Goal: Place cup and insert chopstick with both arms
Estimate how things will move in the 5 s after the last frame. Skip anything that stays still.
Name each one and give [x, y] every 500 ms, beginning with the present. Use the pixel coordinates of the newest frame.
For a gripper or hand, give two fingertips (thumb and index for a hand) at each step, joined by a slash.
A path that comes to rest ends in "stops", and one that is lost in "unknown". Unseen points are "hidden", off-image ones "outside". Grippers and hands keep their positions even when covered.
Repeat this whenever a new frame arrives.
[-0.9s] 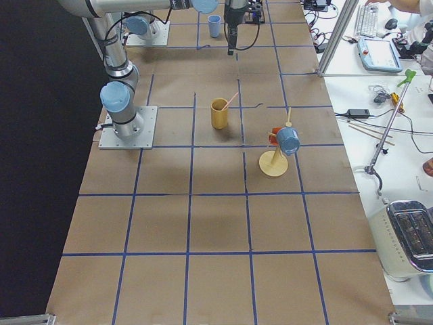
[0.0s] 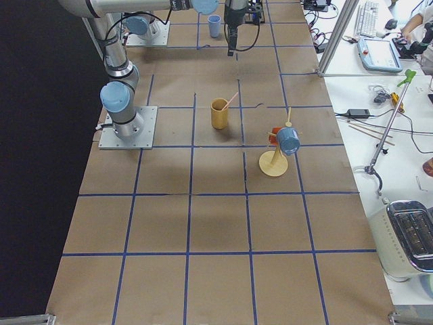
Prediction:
pink chopstick: [226, 107] [226, 107] [226, 107] [226, 107] [226, 107] [226, 107] [226, 107] [227, 106] [230, 98] [235, 78] [237, 68]
light blue cup: [214, 26] hidden hidden hidden hidden [214, 25] [216, 25] [216, 24] hidden [231, 59] [231, 64]
right gripper: [231, 56]/[231, 53] [236, 72]/[236, 68] [241, 88]/[241, 84] [239, 95]/[239, 91] [237, 101]/[237, 96] [236, 103]/[236, 98] [236, 99]/[236, 96] [239, 94]/[239, 92] [244, 83]/[244, 81] [251, 63]/[251, 60] [254, 52]/[254, 50]
left gripper: outside outside outside outside outside [215, 21]/[215, 17] [218, 20]/[218, 17] [222, 26]/[222, 23] [230, 43]/[230, 40] [234, 58]/[234, 55] [235, 60]/[234, 57]
human hand: [408, 39]/[411, 42] [404, 38]/[404, 41] [400, 37]/[398, 39] stops

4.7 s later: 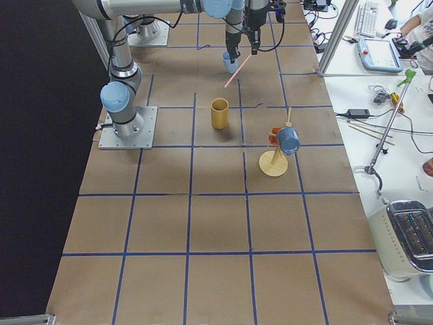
pink chopstick: [238, 70] [237, 67] [238, 62] [248, 54] [256, 47] [251, 48] [247, 50] [242, 52] [241, 56] [239, 59] [238, 61]
right gripper: [254, 54]/[254, 52] [254, 51]/[254, 49] [255, 46]/[255, 44] [264, 38]/[264, 36] [271, 32]/[271, 30] [266, 35]/[266, 33] [262, 37]/[262, 35] [257, 40]/[257, 38] [255, 44]/[255, 42] [251, 48]/[251, 45] [245, 52]/[246, 49]
human hand: [399, 37]/[396, 39] [399, 37]/[396, 39] [400, 37]/[397, 39] [402, 37]/[401, 40] [404, 37]/[403, 40] [400, 33]/[397, 34] [396, 29]/[390, 29] [392, 25]/[384, 23] stops

